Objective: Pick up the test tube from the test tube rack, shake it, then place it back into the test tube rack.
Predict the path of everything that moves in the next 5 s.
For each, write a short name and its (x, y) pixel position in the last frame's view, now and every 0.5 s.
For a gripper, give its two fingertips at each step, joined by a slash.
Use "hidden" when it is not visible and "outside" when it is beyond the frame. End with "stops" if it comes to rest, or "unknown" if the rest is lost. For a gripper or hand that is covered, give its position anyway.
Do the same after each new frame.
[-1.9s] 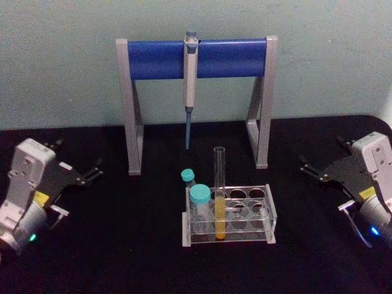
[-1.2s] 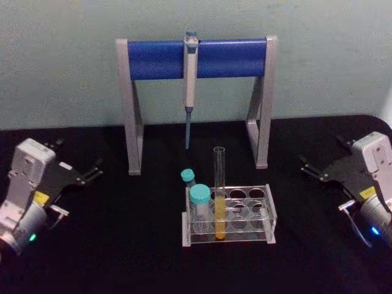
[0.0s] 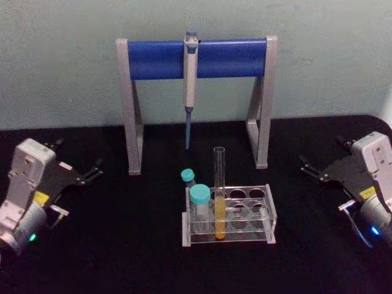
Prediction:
robot's right gripper: (304, 157)/(339, 138) (304, 157)/(339, 138) (305, 157)/(339, 138) (299, 173)/(334, 152) (268, 191)/(300, 170) (230, 195)/(259, 171) (213, 184)/(240, 161) (208, 179)/(235, 156) (204, 178)/(231, 156) (205, 177)/(230, 156) (211, 172)/(225, 160)

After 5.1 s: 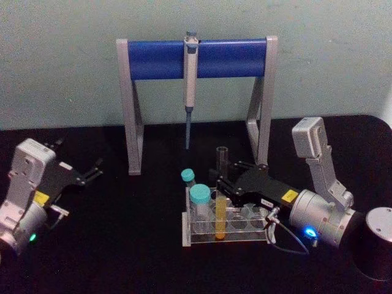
glass test tube with orange liquid: (221, 193) (224, 192) (224, 187) (221, 187) (223, 170) (230, 136) (232, 126) (237, 139) (242, 156) (225, 133) (238, 124)
robot's right gripper: (213, 171)/(224, 162) (216, 169)/(222, 163) (215, 167)/(221, 161) (211, 168)/(218, 162) (214, 152)/(221, 145) (224, 114)/(232, 107) (225, 105)/(233, 99) (248, 109)/(256, 103) (235, 133)/(243, 126) (220, 112)/(227, 105) (232, 103)/(240, 97)

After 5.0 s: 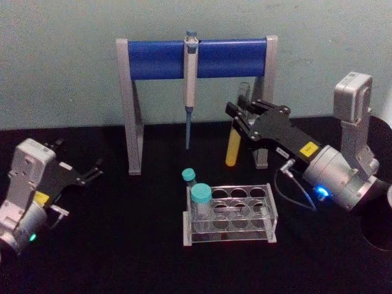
glass test tube with orange liquid: (238, 124) (237, 138) (237, 152) (231, 135) (237, 127) (246, 124) (265, 137) (247, 162) (232, 136) (244, 129) (246, 129)
robot's right gripper: (232, 103)/(240, 97) (256, 107)/(264, 101) (239, 133)/(246, 127) (222, 114)/(230, 108) (236, 103)/(244, 97) (240, 103)/(248, 97) (260, 116)/(269, 110) (242, 141)/(250, 134) (227, 115)/(235, 109) (240, 107)/(248, 101) (240, 107)/(249, 101)

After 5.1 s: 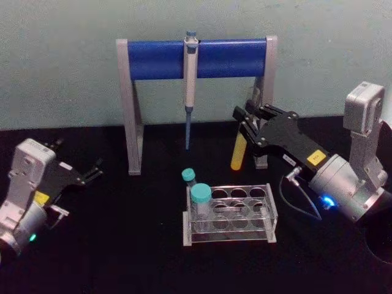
glass test tube with orange liquid: (246, 129) (244, 131) (241, 137) (236, 157) (233, 173) (231, 176) (229, 175) (227, 177) (225, 183) (223, 191) (224, 197)
robot's right gripper: (240, 107)/(248, 101) (239, 108)/(247, 102) (236, 115)/(244, 108) (230, 136)/(237, 128) (225, 156)/(232, 147) (224, 157)/(231, 149) (223, 156)/(229, 148) (221, 156)/(228, 148) (218, 164)/(224, 156) (216, 173)/(223, 166) (218, 179)/(224, 172)

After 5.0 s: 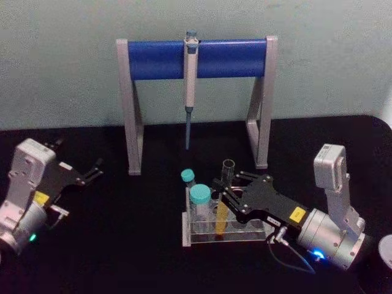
robot's right gripper: (218, 179)/(224, 172) (218, 182)/(224, 175) (218, 181)/(225, 174) (213, 186)/(227, 171) (208, 192)/(233, 165) (209, 191)/(234, 163) (244, 143)/(278, 118) (294, 152)/(334, 138) (288, 190)/(324, 179) (286, 197)/(321, 186) (285, 197)/(321, 186)

